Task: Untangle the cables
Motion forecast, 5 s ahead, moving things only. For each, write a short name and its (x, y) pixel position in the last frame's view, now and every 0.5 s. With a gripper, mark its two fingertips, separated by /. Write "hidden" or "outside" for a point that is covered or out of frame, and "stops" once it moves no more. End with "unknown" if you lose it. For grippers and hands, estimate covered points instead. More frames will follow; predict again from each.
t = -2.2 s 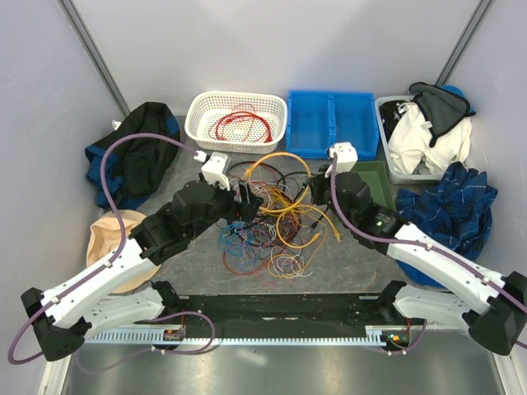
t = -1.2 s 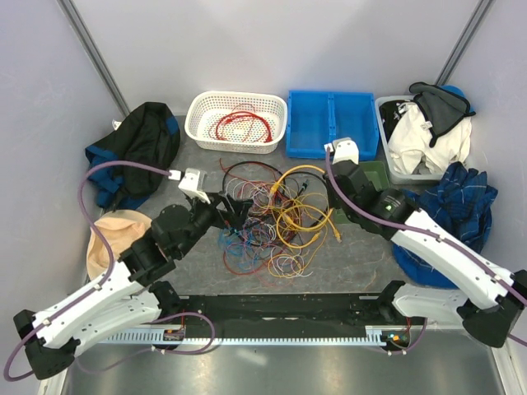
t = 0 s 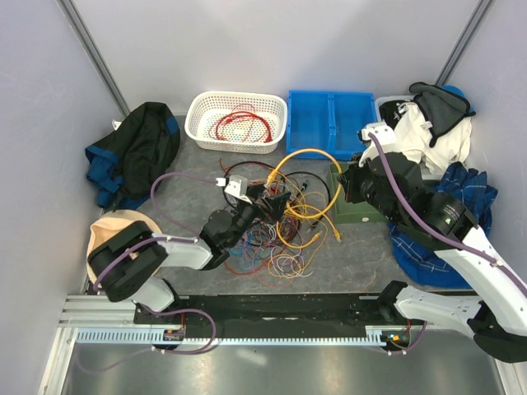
thick yellow ethernet cable: (307, 184) (315, 186) (321, 181) (339, 156) (370, 110) (371, 114) (362, 127) stops
thin yellow wire: (278, 200) (271, 193) (250, 189) (235, 200) (240, 219) (243, 225) (243, 225) (244, 225) (247, 225) (255, 208) (268, 180)
robot's left gripper: (266, 184)/(288, 192) (265, 177)/(265, 177) (205, 125)/(205, 125) (219, 177)/(219, 177) (210, 197)/(210, 197) (216, 209)/(216, 209) (218, 210)/(218, 210) (220, 209)/(220, 209) (225, 209)/(225, 209) (232, 188)/(232, 188) (255, 135)/(255, 135)
robot's right gripper: (341, 176)/(341, 176) (349, 178)/(349, 178) (353, 187)/(353, 187) (361, 149)/(361, 149) (398, 116)/(398, 116) (390, 116)/(390, 116) (380, 120)/(382, 121) (368, 104)/(389, 114) (374, 132)/(377, 135) (334, 169)/(347, 175) (299, 182)/(316, 173)

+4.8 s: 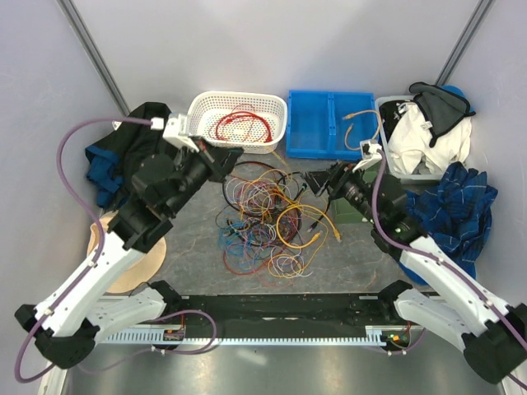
thin yellow wire: (263, 186) (273, 173) (278, 170) (279, 147) (257, 151) (239, 152) (279, 171) (282, 172) (298, 154) (314, 127) (319, 123)
robot's left gripper: (241, 149)/(241, 149) (262, 127)/(262, 127) (263, 128)/(263, 128) (245, 128)/(245, 128) (229, 95)/(229, 95) (232, 78)/(232, 78) (264, 108)/(264, 108) (269, 113)/(269, 113) (242, 132)/(271, 137) (240, 189)/(260, 196) (266, 202)/(282, 221)
robot's right gripper: (303, 172)/(319, 171) (301, 186)/(319, 176) (302, 159)/(315, 153) (351, 107)/(351, 107) (350, 144)/(350, 144) (328, 162)/(346, 154) (315, 141)/(332, 128) (285, 130)/(295, 123) (308, 109)/(308, 109) (344, 68)/(344, 68) (342, 70)/(342, 70)

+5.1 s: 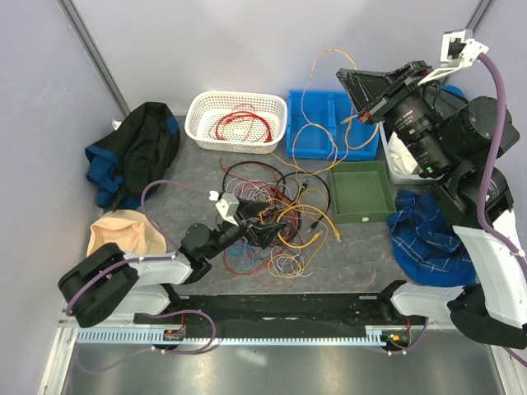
thin yellow wire: (319, 123) (324, 117) (348, 95) (335, 111) (323, 120) (311, 121) (309, 124) (307, 129) stops
thin yellow wire: (278, 217) (272, 215) (255, 220) (246, 217) (239, 222) (237, 225) (237, 225) (237, 224) (237, 214) (237, 199) (238, 194)
robot's left gripper: (269, 203)/(285, 222) (282, 194)/(282, 194) (225, 210)/(225, 210) (225, 195)/(225, 195) (224, 196)/(224, 196) (225, 201)/(225, 201) (226, 204)/(226, 204) (226, 204)/(226, 204) (226, 185)/(226, 185) (238, 161)/(238, 161) (239, 161)/(239, 161)
robot's right gripper: (342, 71)/(342, 71) (353, 71)/(353, 71) (401, 67)/(401, 67) (384, 66)/(384, 66) (333, 66)/(333, 66) (313, 69)/(313, 69) (319, 83)/(319, 83) (302, 97)/(327, 104) (295, 120)/(320, 124) (246, 200)/(263, 184) (237, 193)/(238, 192)

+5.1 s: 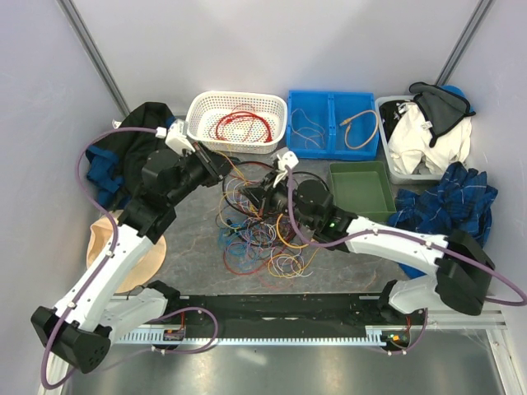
thin yellow wire: (239, 193) (271, 124) (299, 67) (308, 118) (310, 123) stops
robot's left gripper: (235, 161)/(237, 160) (203, 167)/(224, 157) (233, 194)/(248, 186) (222, 210)/(237, 199) (198, 208)/(216, 199) (199, 212)/(219, 201) (204, 214)/(223, 203) (213, 221)/(231, 210) (214, 224)/(232, 213) stops
robot's right gripper: (242, 189)/(242, 189) (297, 100)/(297, 100) (309, 78)/(309, 78) (315, 104)/(315, 104) (325, 98)/(325, 98) (310, 112)/(329, 115) (301, 121)/(328, 125) (288, 200)/(306, 197) (290, 202)/(303, 199) (296, 193)/(296, 193) (283, 185)/(295, 182)

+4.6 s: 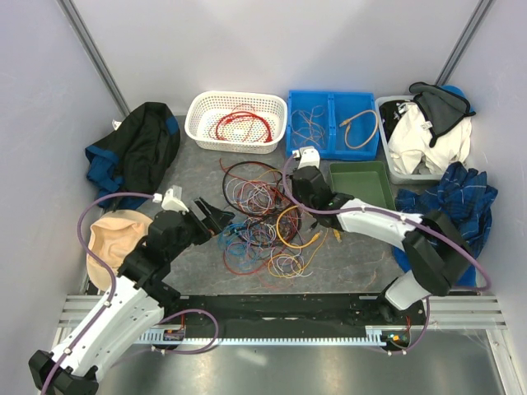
thick yellow ethernet cable: (305, 226) (305, 226) (305, 226) (303, 228) (304, 230) (304, 229) (302, 229) (310, 240) (322, 260) (321, 272) (321, 272)
long thin yellow wire: (296, 236) (296, 236) (296, 235) (294, 222) (286, 196) (280, 184) (279, 185) (279, 181) (276, 172) (268, 170) (265, 178)
robot's left gripper: (215, 225)/(233, 215) (216, 226)/(233, 215) (216, 226)/(233, 215) (214, 208)/(231, 199) (238, 192)/(249, 195) (274, 190)/(289, 214) (289, 174)/(298, 182) (271, 135)/(271, 135) (258, 111)/(258, 111) (259, 111)/(259, 111) (255, 112)/(255, 112)
robot's right gripper: (296, 186)/(297, 186) (281, 187)/(292, 184) (292, 191)/(292, 191) (286, 159)/(286, 159) (291, 126)/(291, 126) (280, 116)/(280, 116) (285, 123)/(285, 123) (329, 161)/(350, 153) (289, 189)/(314, 177) (262, 188)/(280, 178) (264, 177)/(264, 177)

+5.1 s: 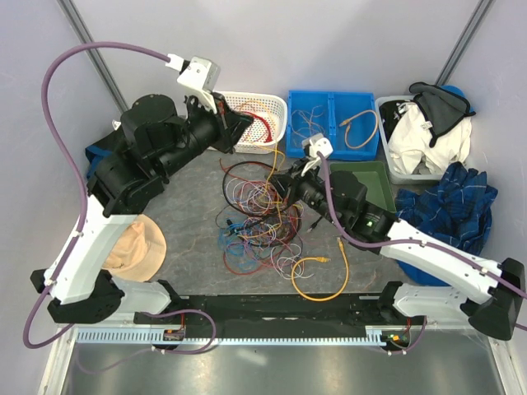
long thin yellow wire: (265, 181) (277, 180) (279, 178) (267, 175) (268, 175) (274, 174) (272, 170) (269, 162) (309, 133) (328, 108) (314, 121)
robot's left gripper: (251, 119)/(251, 119) (260, 154)/(260, 154) (264, 145)/(264, 145) (262, 132)/(262, 132) (262, 122)/(262, 122) (263, 125)/(263, 125) (264, 116)/(264, 116) (268, 121)/(268, 121) (237, 151)/(268, 154) (222, 198)/(248, 192) (228, 240)/(247, 236)
robot's right gripper: (268, 174)/(268, 174) (296, 136)/(296, 136) (276, 171)/(285, 165) (279, 181)/(292, 171) (267, 180)/(285, 168) (284, 172)/(284, 172) (271, 189)/(287, 174) (263, 171)/(263, 171) (301, 132)/(301, 132) (323, 81)/(323, 81) (310, 66)/(310, 66)

